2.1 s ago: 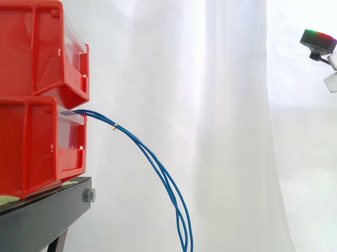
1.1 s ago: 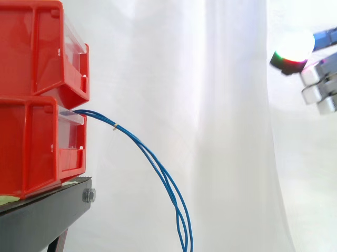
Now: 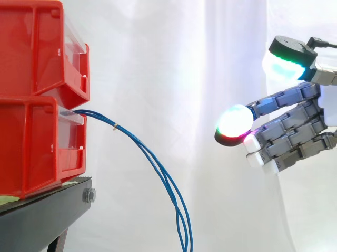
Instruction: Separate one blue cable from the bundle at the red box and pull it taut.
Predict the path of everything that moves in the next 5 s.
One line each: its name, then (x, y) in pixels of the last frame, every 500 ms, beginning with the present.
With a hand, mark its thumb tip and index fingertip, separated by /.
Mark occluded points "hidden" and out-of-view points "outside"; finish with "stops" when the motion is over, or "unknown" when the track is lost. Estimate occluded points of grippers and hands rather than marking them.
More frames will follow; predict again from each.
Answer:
five-fingered robot hand: (278, 68)/(231, 123) (264, 83)/(218, 136) (250, 98)/(206, 149) (234, 118)/(192, 167) (217, 129)/(167, 179) (216, 127)/(159, 171) (210, 128)/(153, 170) (188, 147)/(135, 190) (185, 142)/(130, 189) (182, 139)/(125, 189) (181, 140)/(123, 189)

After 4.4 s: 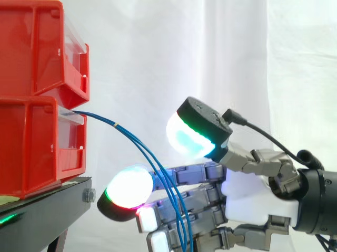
blue cable: (155, 160) (155, 160) (156, 160) (157, 160) (158, 160) (159, 160) (160, 160) (161, 159) (164, 159) (168, 158) (171, 155)
blue cable: (153, 164) (153, 164) (153, 164) (154, 164) (155, 163) (158, 161) (158, 161) (159, 161) (162, 160) (166, 158) (168, 156)
blue cable with tape tag: (154, 162) (154, 162) (155, 162) (156, 162) (157, 161) (159, 160) (159, 160) (160, 160) (162, 159) (167, 157) (168, 155)
five-fingered robot hand: (183, 139)/(125, 188) (181, 141)/(123, 190) (182, 138)/(124, 186) (177, 127)/(121, 173) (173, 117)/(117, 161) (171, 109)/(115, 154) (168, 114)/(115, 154) (164, 124)/(115, 153) (162, 129)/(117, 151) (168, 118)/(121, 148) (168, 118)/(128, 145)

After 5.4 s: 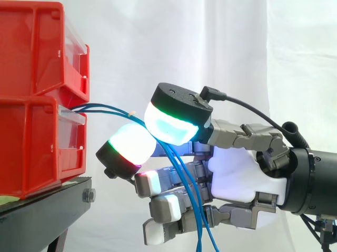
blue cable: (173, 152) (178, 153) (180, 153) (181, 152) (182, 151) (183, 150) (178, 151) (173, 151) (172, 153) (174, 151) (179, 149)
blue cable: (169, 154) (173, 153) (176, 154) (179, 154) (178, 153) (179, 152) (185, 150) (191, 148) (180, 150) (184, 149) (183, 149)
blue cable with tape tag: (168, 153) (168, 153) (169, 153) (173, 153) (178, 151) (167, 156) (144, 166) (122, 176) (118, 177) stops
five-fingered robot hand: (164, 128)/(134, 141) (166, 129)/(137, 142) (173, 136)/(140, 143) (175, 130)/(142, 144) (171, 118)/(144, 144) (170, 121)/(146, 143) (168, 111)/(145, 140) (165, 100)/(143, 137) (168, 119)/(144, 140) (174, 120)/(147, 138) (181, 123)/(148, 135)

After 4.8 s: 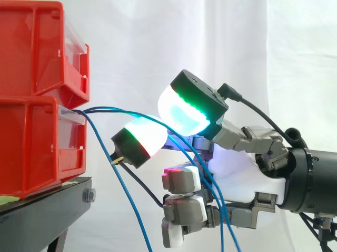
blue cable: (180, 148) (176, 151) (172, 152) (172, 153) (169, 154) (180, 150) (180, 148) (181, 146) (183, 144) (187, 142) (191, 141)
blue cable: (190, 146) (174, 154) (172, 156) (173, 156) (171, 162) (174, 161) (162, 167) (149, 173) (144, 176) stops
five-fingered robot hand: (177, 114)/(148, 133) (186, 135)/(148, 139) (178, 113)/(143, 140) (178, 139)/(142, 140) (186, 151)/(142, 142) (183, 115)/(137, 149) (184, 113)/(142, 150) (184, 110)/(147, 152) (182, 110)/(150, 149) (178, 113)/(153, 143) (174, 116)/(154, 139)

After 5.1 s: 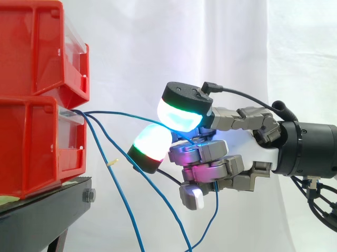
five-fingered robot hand: (174, 118)/(154, 139) (173, 103)/(155, 139) (175, 117)/(156, 138) (177, 117)/(156, 138) (174, 103)/(156, 139) (176, 111)/(155, 138) (178, 118)/(155, 137) (179, 119)/(155, 137) (179, 116)/(156, 136) (174, 103)/(158, 136) (176, 111)/(161, 143)

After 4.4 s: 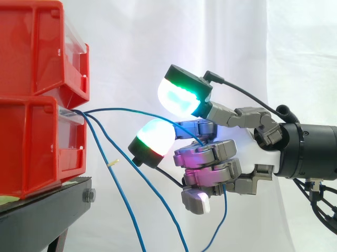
blue cable: (194, 137) (194, 142) (194, 148) (194, 153) (192, 148) (190, 144) (190, 142) (190, 139) stops
five-fingered robot hand: (174, 101)/(158, 134) (176, 110)/(160, 141) (177, 118)/(162, 148) (177, 126)/(163, 154) (180, 126)/(163, 152) (181, 124)/(161, 148) (180, 122)/(159, 142) (179, 119)/(157, 136) (178, 117)/(157, 135) stops

